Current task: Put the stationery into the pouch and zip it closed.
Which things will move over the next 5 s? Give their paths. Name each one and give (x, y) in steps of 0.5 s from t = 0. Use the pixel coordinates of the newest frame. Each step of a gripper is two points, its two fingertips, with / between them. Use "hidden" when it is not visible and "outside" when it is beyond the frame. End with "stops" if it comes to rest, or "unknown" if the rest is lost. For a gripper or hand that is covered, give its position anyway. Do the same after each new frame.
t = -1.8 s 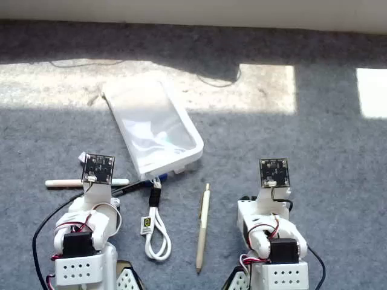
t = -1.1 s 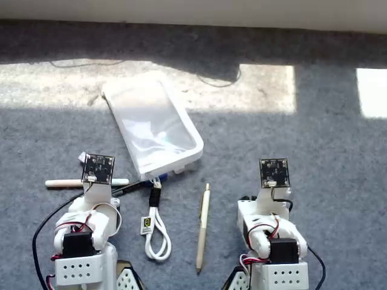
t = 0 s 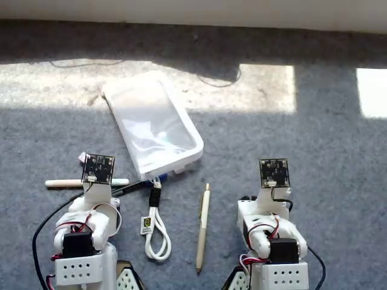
left gripper: (102, 197)/(109, 198) (102, 197)/(109, 198) (102, 197)/(109, 197) (101, 194)/(107, 195) (99, 192)/(106, 192) (92, 191)/(99, 191) (87, 191)/(94, 191) (85, 192)/(92, 192) (83, 192)/(90, 192) (82, 194)/(89, 194) (81, 195)/(88, 195)
right gripper: (246, 197)/(253, 197) (246, 197)/(253, 197) (246, 197)/(253, 197) (246, 197)/(253, 197) (246, 197)/(253, 197) (246, 199)/(253, 199) (250, 192)/(258, 192) (259, 174)/(266, 173) (240, 173)/(250, 170) (202, 185)/(215, 178) (163, 195)/(182, 184)

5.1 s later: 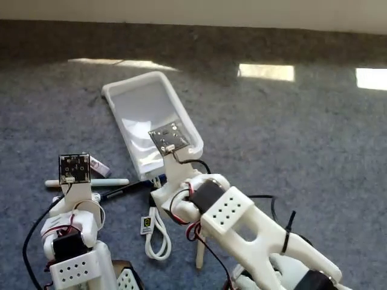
translucent white zipper pouch: (152, 126) (152, 126) (152, 126) (150, 127) (150, 129) (151, 132) (152, 135) (153, 138) (155, 141) (157, 143) (158, 146)
right gripper: (155, 196)/(176, 184) (152, 199)/(170, 189) (151, 198)/(165, 191) (153, 194)/(162, 189) (154, 191)/(160, 187) (155, 191)/(161, 187) (157, 192)/(163, 187) (160, 191)/(166, 186) (162, 191)/(168, 186) (163, 192)/(169, 186) (166, 196)/(172, 191)

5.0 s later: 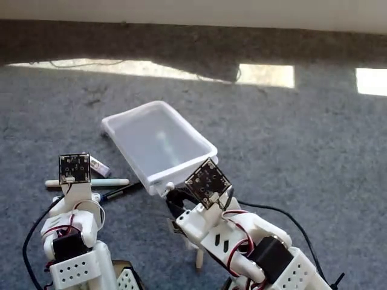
left gripper: (81, 195)/(88, 195) (81, 195)/(88, 195) (81, 195)/(88, 195) (83, 196)/(89, 196) (85, 198)/(92, 198) (83, 192)/(90, 192) (90, 175)/(101, 175) (102, 166)/(135, 171) (107, 172)/(164, 186) (118, 172)/(174, 192) (120, 170)/(174, 189)
right gripper: (166, 196)/(172, 191) (169, 199)/(175, 194) (170, 198)/(178, 191) (170, 197)/(178, 190) (170, 197)/(178, 189) (170, 197)/(178, 189) (174, 193)/(182, 185) (177, 189)/(185, 180) stops

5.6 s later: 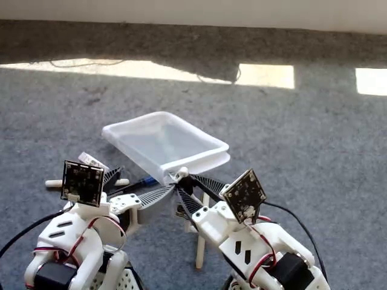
translucent white zipper pouch: (166, 147) (162, 134) (162, 139) (163, 145) (163, 147) (162, 147) (159, 144) (152, 139) (145, 136) (142, 134) (141, 134)
left gripper: (123, 167)/(175, 185) (121, 157)/(166, 168) (116, 159)/(162, 168) (110, 161)/(159, 167) (107, 165)/(157, 170) (111, 167)/(161, 175) (115, 168)/(156, 175) (119, 169)/(140, 173) (111, 167)/(121, 168) (102, 164)/(111, 165) (100, 163)/(109, 164)
right gripper: (177, 185)/(186, 176) (177, 183)/(184, 175) (175, 186)/(182, 178) (173, 189)/(180, 181) (171, 189)/(178, 181) (168, 186)/(176, 178) (168, 183)/(175, 175) (169, 179)/(176, 173) (174, 179)/(178, 174) (158, 197)/(172, 178) (141, 207)/(161, 180)

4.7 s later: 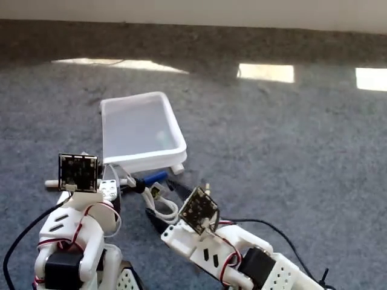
left gripper: (100, 163)/(109, 164) (100, 163)/(109, 164) (100, 163)/(109, 164) (100, 163)/(109, 164) (100, 163)/(109, 164) (106, 164)/(115, 164) (103, 163)/(111, 164) (100, 163)/(109, 163) (97, 162)/(106, 163) (97, 161)/(123, 164) (97, 160)/(117, 165)
right gripper: (146, 209)/(167, 180) (137, 206)/(157, 180) (125, 198)/(145, 173) (122, 190)/(139, 176) (123, 189)/(134, 179) (149, 180)/(156, 173) (178, 167)/(185, 161) (182, 163)/(189, 155) (185, 159)/(194, 150) (180, 156)/(190, 145) (179, 153)/(190, 141)

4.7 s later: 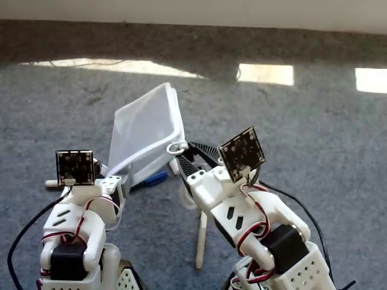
translucent white zipper pouch: (146, 135) (142, 137) (120, 139) (107, 140) (107, 140) (107, 140) (107, 140) (107, 140) (107, 140) (116, 139) (129, 141)
cream pen: (203, 228) (203, 228) (203, 228) (203, 228) (203, 228) (205, 227) (208, 225) (210, 223) (209, 221) (203, 211) (194, 199)
left gripper: (97, 160)/(131, 164) (97, 160)/(107, 166) (76, 160)/(87, 165) (64, 161)/(76, 164) (64, 161)/(76, 164) (64, 161)/(76, 164) (64, 161)/(76, 164) (64, 161)/(76, 164) (64, 161)/(76, 164) (71, 155)/(84, 163) (80, 151)/(88, 154)
right gripper: (177, 155)/(188, 143) (180, 152)/(192, 140) (198, 152)/(220, 144) (208, 158)/(235, 153) (203, 174)/(228, 167) (202, 181)/(222, 176) (202, 186)/(216, 183) (201, 192)/(210, 190) (200, 188)/(208, 186) (197, 180)/(204, 178) (189, 170)/(198, 167)

